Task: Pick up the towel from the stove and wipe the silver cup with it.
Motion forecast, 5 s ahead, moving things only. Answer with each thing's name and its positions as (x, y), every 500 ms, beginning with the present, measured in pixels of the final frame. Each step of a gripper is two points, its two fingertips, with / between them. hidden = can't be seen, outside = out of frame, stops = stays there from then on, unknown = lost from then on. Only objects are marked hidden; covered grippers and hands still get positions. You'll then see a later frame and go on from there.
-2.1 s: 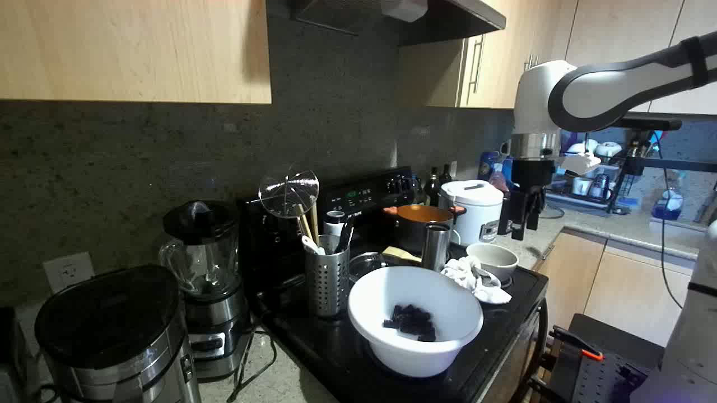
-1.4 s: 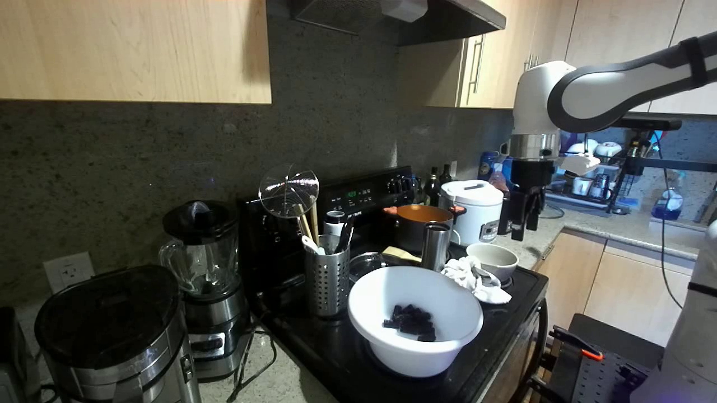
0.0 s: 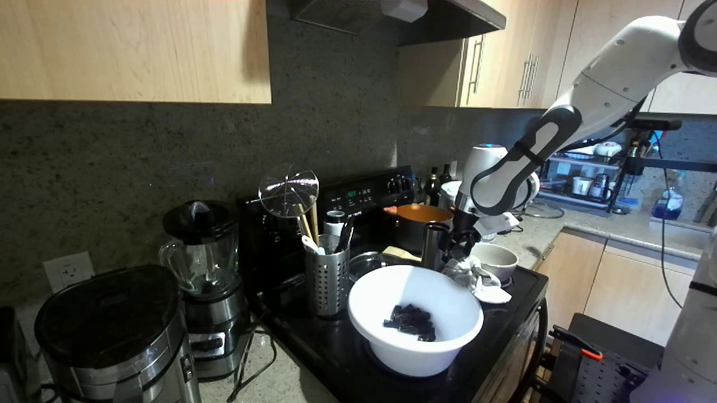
white towel: (474, 281) (474, 281) (474, 281) (474, 281) (472, 279) (464, 264) (456, 242) (447, 223) (436, 219) (435, 232) (434, 238)
gripper: (466, 253)/(446, 260) (467, 259)/(447, 265) (466, 262)/(451, 267) (460, 265)/(458, 266) (458, 261)/(457, 262) (460, 234)/(459, 235) (459, 206)/(458, 207) (448, 180)/(447, 181) (443, 178)/(442, 178) (443, 193)/(442, 194) (435, 201)/(434, 201)

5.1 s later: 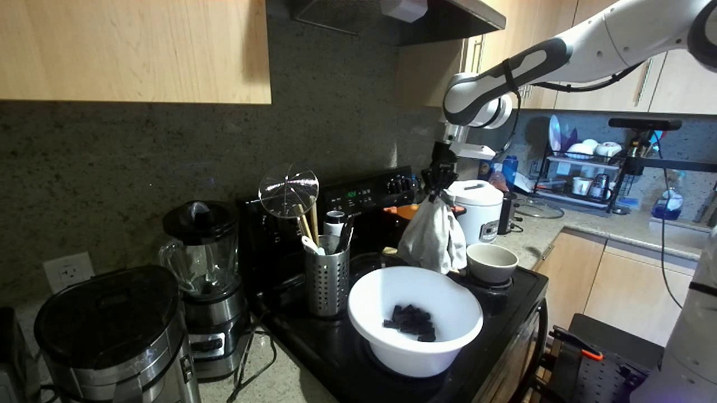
gripper: (434, 201)/(432, 201) (431, 210)/(430, 210) (433, 217)/(432, 217) (437, 222)/(436, 222) (440, 230)/(439, 230) (442, 235)/(440, 235) stops

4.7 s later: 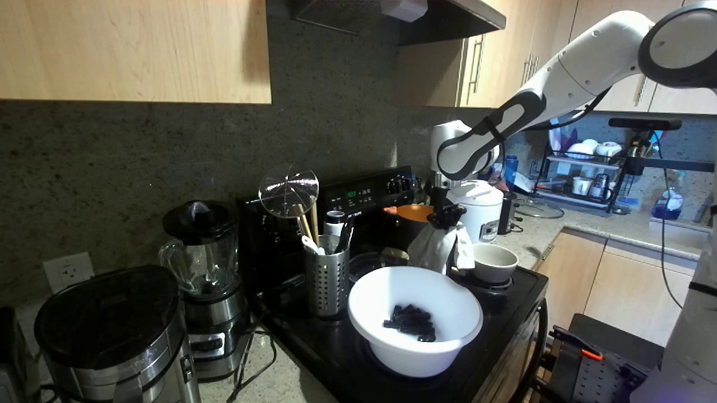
white towel: (438, 250) (438, 250) (439, 250) (440, 251) (440, 251) (439, 250) (436, 248) (433, 244) (431, 238) (430, 229) (430, 219)
gripper: (446, 239)/(445, 239) (442, 241)/(440, 241) (447, 240)/(446, 241) (447, 240)/(446, 241) (447, 240)/(446, 240) (444, 240)/(443, 240) (436, 232)/(435, 233) (429, 221)/(428, 221) (428, 212)/(426, 212) (427, 197)/(426, 197) (433, 176)/(432, 176)

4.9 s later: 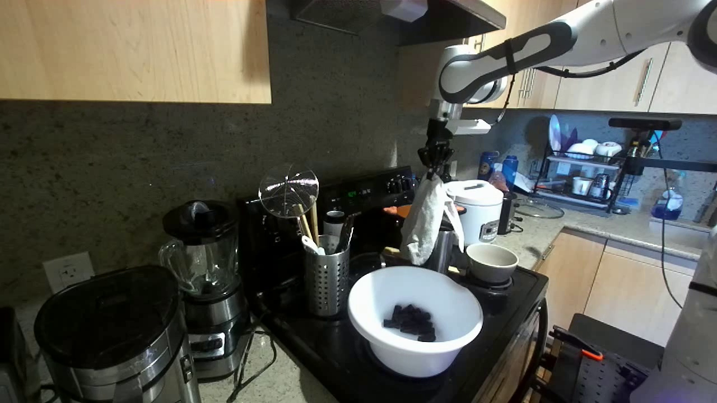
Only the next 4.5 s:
white towel: (429, 221) (437, 210) (447, 199) (463, 196) (454, 230) (438, 249) (433, 260) (432, 266) (441, 281) (464, 318)
gripper: (431, 179)/(430, 179) (444, 159)/(443, 159) (450, 144)/(450, 144) (471, 135)/(471, 135) (456, 171)/(456, 171) (435, 201)/(434, 202) (428, 223)/(427, 223) (432, 230)/(425, 233) (441, 208)/(426, 211) (450, 168)/(437, 167)

